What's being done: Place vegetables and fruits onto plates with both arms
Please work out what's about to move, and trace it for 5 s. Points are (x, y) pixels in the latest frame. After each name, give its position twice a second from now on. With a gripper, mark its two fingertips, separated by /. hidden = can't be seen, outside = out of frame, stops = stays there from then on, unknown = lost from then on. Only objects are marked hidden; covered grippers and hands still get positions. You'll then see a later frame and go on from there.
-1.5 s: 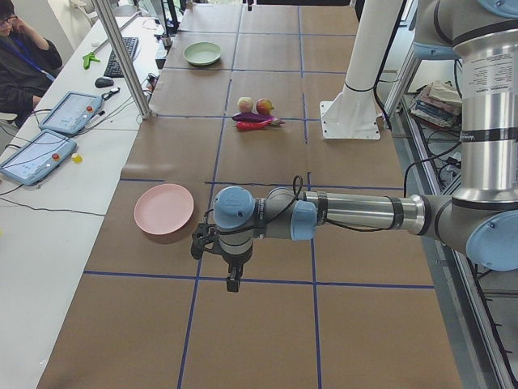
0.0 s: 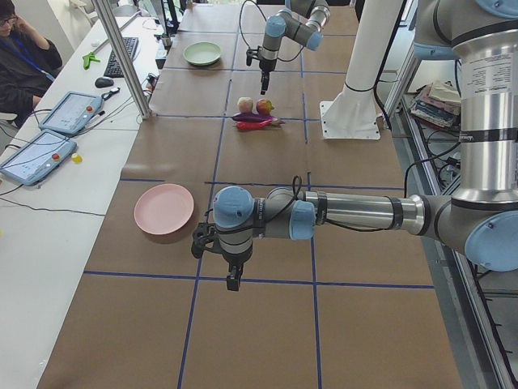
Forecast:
red-yellow pomegranate: (264, 106) (264, 106) (264, 106) (264, 106) (244, 79) (223, 56) (208, 41) (210, 44) (212, 47) stops
robot's left gripper: (236, 285)/(241, 255) (236, 285)/(242, 255) (236, 283)/(243, 254) (237, 283)/(243, 254) (237, 283)/(243, 254) (237, 283)/(244, 254) (238, 283)/(244, 254) (238, 284)/(244, 255) (238, 283)/(244, 254) (233, 274)/(240, 246) (202, 236)/(215, 212)
robot's right gripper: (263, 96)/(263, 85) (260, 108)/(261, 96) (262, 114)/(262, 101) (262, 112)/(262, 102) (247, 89)/(247, 79) (222, 56)/(221, 48) (208, 45)/(206, 38) (211, 50)/(208, 44) (213, 51)/(210, 44) (208, 47)/(206, 39) (212, 28)/(211, 21)

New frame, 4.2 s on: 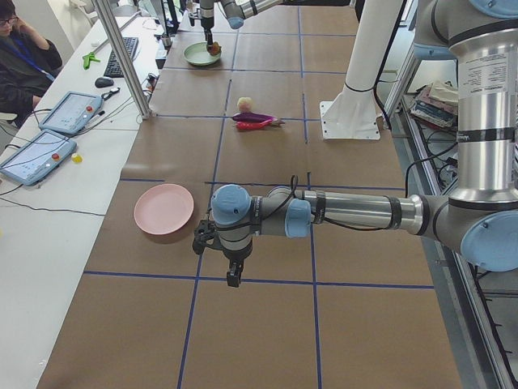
red chili pepper: (253, 125) hidden hidden hidden (253, 125) (253, 125) (253, 125) (252, 125) (250, 124) (210, 135) (184, 163)
robot's left gripper: (237, 281)/(243, 252) (217, 258)/(228, 231) (200, 208)/(211, 185) (222, 151)/(227, 132) (242, 135)/(242, 120) (246, 132)/(244, 120) (245, 133)/(242, 122) (246, 134)/(244, 125) (242, 130)/(241, 126) (206, 134)/(205, 129) (156, 180)/(155, 174)
robot's right gripper: (211, 51)/(208, 42) (208, 39)/(207, 31) (221, 19)/(220, 13) (245, 10)/(243, 4) (249, 10)/(247, 4) stops

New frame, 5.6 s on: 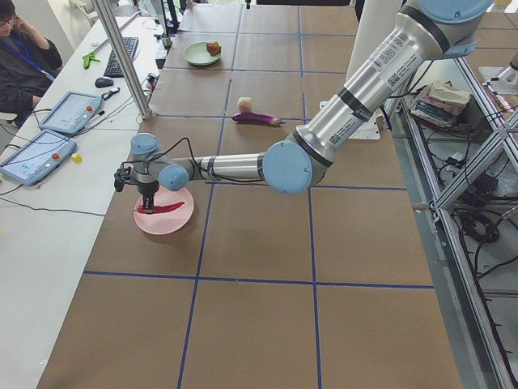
pale peach: (245, 105) (245, 105) (245, 105) (245, 105) (245, 105) (245, 105) (245, 105) (245, 105) (243, 103) (234, 96) (215, 74)
robot's left gripper: (150, 214)/(151, 208) (160, 221)/(163, 206) (157, 219)/(162, 197) (157, 223)/(165, 199) (159, 224)/(166, 200) (160, 225)/(167, 202) (159, 229)/(166, 205) stops
robot's right gripper: (250, 11)/(248, 5) (249, 11)/(248, 5) (242, 14)/(240, 7) (238, 29)/(234, 22) (242, 62)/(239, 54) (247, 93)/(246, 83) (246, 104)/(246, 93) (247, 109)/(246, 98) (249, 113)/(248, 102) (240, 103)/(239, 95) (216, 76)/(214, 68)

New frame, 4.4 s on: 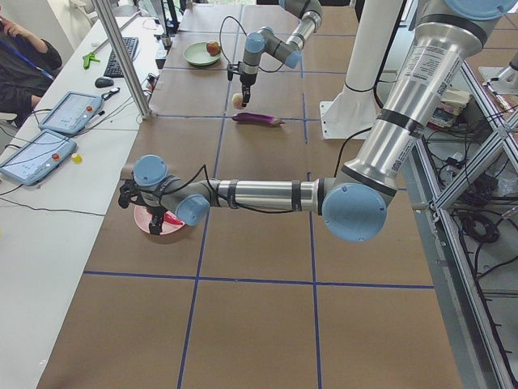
pale peach: (239, 100) (220, 79) (200, 57) (199, 53) stops
robot's left gripper: (159, 230)/(166, 206) (160, 231)/(167, 207) (160, 230)/(167, 207) (160, 230)/(167, 206) (160, 228)/(167, 205) (165, 209)/(173, 187) (176, 178)/(182, 157) (203, 149)/(207, 131) (237, 126)/(239, 112) (251, 120)/(253, 108) (254, 123)/(255, 113)
robot's right gripper: (244, 107)/(243, 99) (221, 82)/(220, 74) (205, 60)/(202, 53) (204, 55)/(201, 48) (206, 55)/(204, 48) (201, 39)/(200, 30) (215, 12)/(214, 5) (248, 10)/(247, 3) (258, 11)/(257, 4) stops

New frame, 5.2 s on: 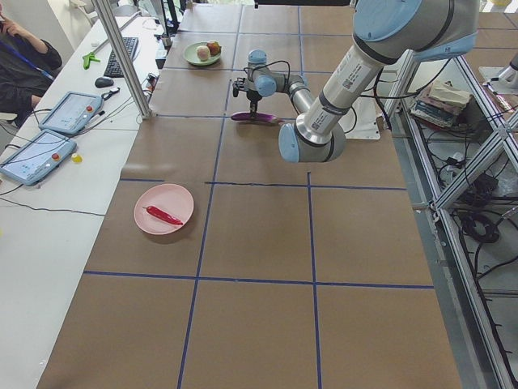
purple eggplant: (255, 118) (222, 122) (199, 142) (181, 171) (164, 200) stops
robot's left gripper: (252, 122)/(253, 115) (226, 122)/(225, 116) (177, 147)/(177, 141) (153, 189)/(156, 183) (157, 205)/(161, 200) (161, 207)/(169, 197) (157, 207)/(168, 188) (179, 223)/(189, 201) (216, 262)/(224, 235) (240, 285)/(245, 256) (250, 291)/(253, 261)
robot's right gripper: (258, 11)/(257, 4) (258, 11)/(257, 4) (258, 11)/(257, 4) (258, 11)/(257, 4) (258, 11)/(257, 4) (258, 11)/(257, 4) (258, 11)/(257, 4) (263, 10)/(262, 3) (267, 7)/(267, 0) stops

